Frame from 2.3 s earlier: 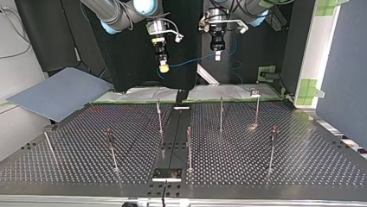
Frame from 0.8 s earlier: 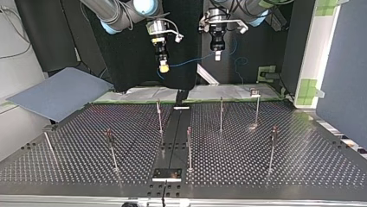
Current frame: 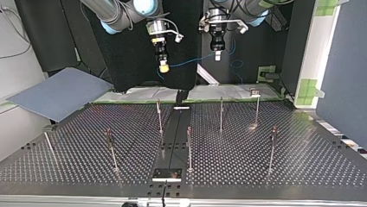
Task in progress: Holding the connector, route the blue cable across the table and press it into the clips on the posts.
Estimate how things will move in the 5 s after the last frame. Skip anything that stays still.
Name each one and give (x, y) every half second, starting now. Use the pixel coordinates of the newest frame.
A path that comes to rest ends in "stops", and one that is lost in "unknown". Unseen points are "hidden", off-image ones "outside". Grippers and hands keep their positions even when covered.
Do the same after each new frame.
robot's left gripper: (216, 59) (216, 59) (216, 59) (216, 59) (216, 59) (216, 59) (216, 59) (216, 59) (217, 59) (217, 59) (216, 50)

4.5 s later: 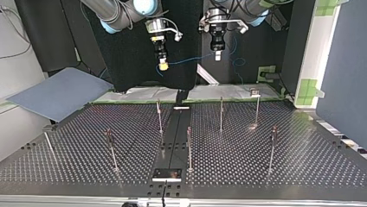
blue cable: (213, 55) (212, 50) (213, 50) (216, 52) (224, 65) (230, 78) (240, 82) (249, 86) (255, 91) (256, 97) (260, 105)
robot's left gripper: (217, 59) (216, 50) (218, 48) (224, 49) (233, 65) (251, 84) (270, 97) (276, 96) (287, 98) (276, 98) (282, 111)
robot's right gripper: (164, 66) (164, 66) (165, 66) (171, 75) (185, 82) (190, 79) (196, 84) (206, 89) (209, 97) (214, 107) (218, 119)

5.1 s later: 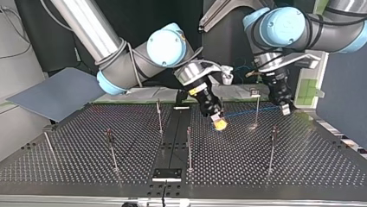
blue cable: (263, 107) (272, 117) (274, 123) (273, 124) (271, 124) (268, 127) (268, 134) (268, 132) stops
robot's left gripper: (286, 112) (302, 124) (299, 134) (298, 135) (293, 132) (293, 138) (300, 150) (301, 147) (296, 138) (291, 125) (287, 112)
robot's right gripper: (221, 121) (231, 130) (241, 133) (239, 133) (236, 134) (230, 137) (223, 142) (221, 143) (216, 144) stops

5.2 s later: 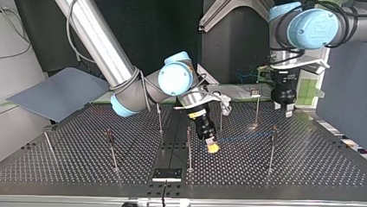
blue cable: (268, 130) (268, 130) (268, 130) (268, 130) (268, 130) (269, 128) (269, 127) (269, 122) (266, 114) (262, 107) (260, 104)
robot's left gripper: (283, 111) (273, 117) (261, 127) (252, 135) (247, 143) (250, 143) (251, 141) (253, 128) (251, 115) (244, 100) (240, 100)
robot's right gripper: (214, 144) (214, 143) (213, 144) (213, 144) (213, 144) (213, 144) (214, 143) (216, 138) (214, 125) (208, 111) (204, 102)

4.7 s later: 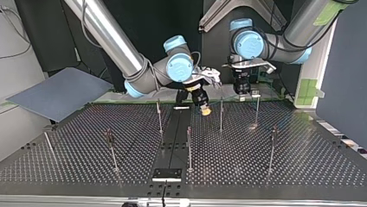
blue cable: (261, 104) (259, 104) (258, 105) (257, 106) (256, 109) (255, 112) (254, 115) stops
robot's left gripper: (241, 99) (238, 100) (235, 99) (234, 101) (235, 105) (236, 115) (237, 119) (239, 116) (235, 102) (229, 92) (211, 95)
robot's right gripper: (206, 107) (203, 100) (199, 103) (198, 105) (197, 106) (194, 109) (190, 112) (189, 112) (186, 113) (186, 113) (183, 115)

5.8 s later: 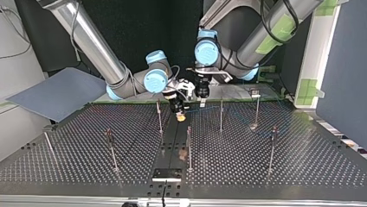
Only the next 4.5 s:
blue cable: (251, 116) (251, 116) (251, 116) (251, 116) (251, 116) (250, 116) (248, 115) (245, 115) (241, 116) (238, 117)
robot's left gripper: (200, 103) (201, 111) (206, 112) (206, 111) (208, 108) (209, 110) (212, 112) (212, 115) (207, 121) (202, 131)
robot's right gripper: (182, 114) (182, 114) (180, 115) (180, 115) (181, 118) (178, 117) (171, 111) (162, 110) (153, 118) (148, 121)

